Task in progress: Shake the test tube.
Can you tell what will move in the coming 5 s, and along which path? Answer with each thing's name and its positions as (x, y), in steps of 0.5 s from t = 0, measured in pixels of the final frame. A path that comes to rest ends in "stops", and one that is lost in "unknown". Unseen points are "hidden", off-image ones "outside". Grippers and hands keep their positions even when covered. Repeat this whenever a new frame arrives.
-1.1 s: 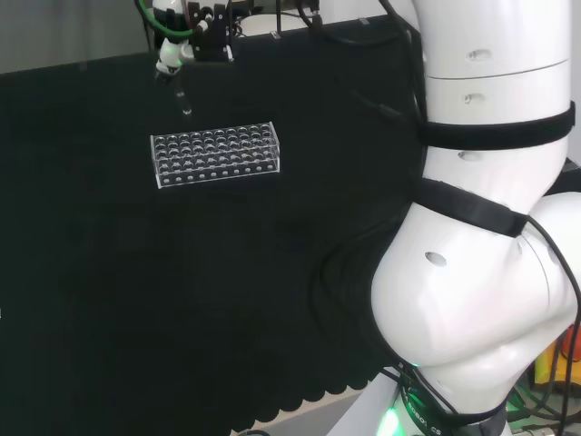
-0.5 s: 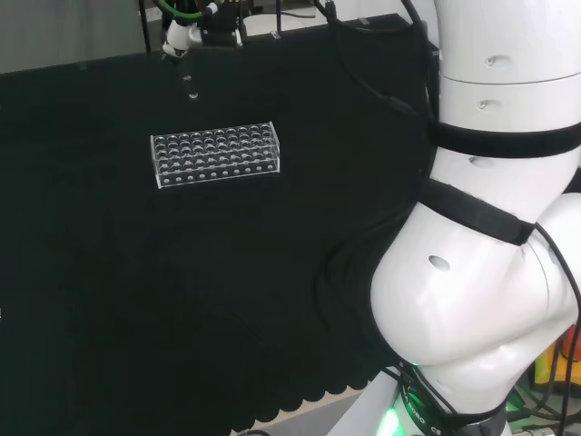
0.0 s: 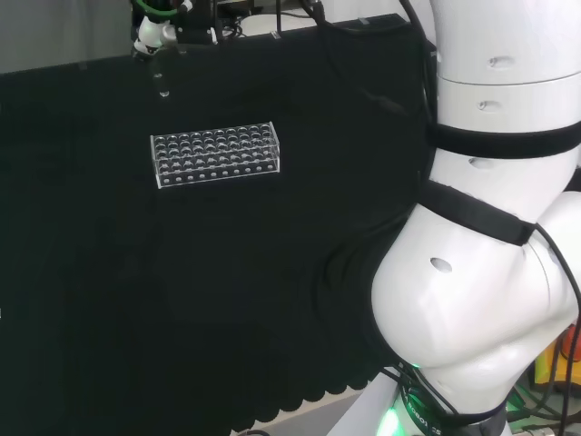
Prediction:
clear test tube: (158, 77) (227, 61) (306, 43) (311, 41) (249, 58) (219, 67) (253, 56) (288, 45) (306, 39) (299, 37) (221, 61)
robot's hand: (142, 50) (206, 39) (296, 18) (303, 14) (240, 33) (160, 44) (175, 42) (253, 26) (311, 4) (282, 13) (204, 33)

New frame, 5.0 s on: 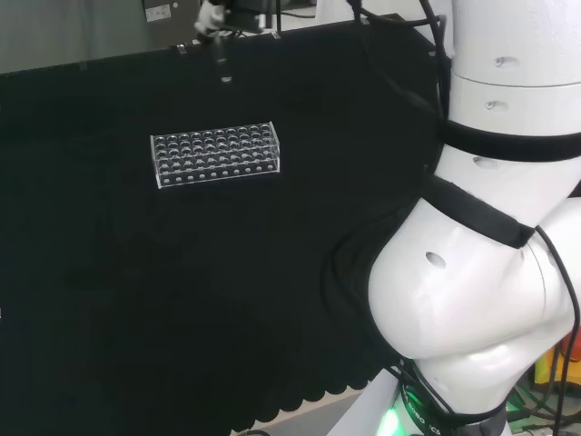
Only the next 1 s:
clear test tube: (221, 61) (167, 66) (209, 64)
robot's hand: (204, 33) (152, 36) (191, 37)

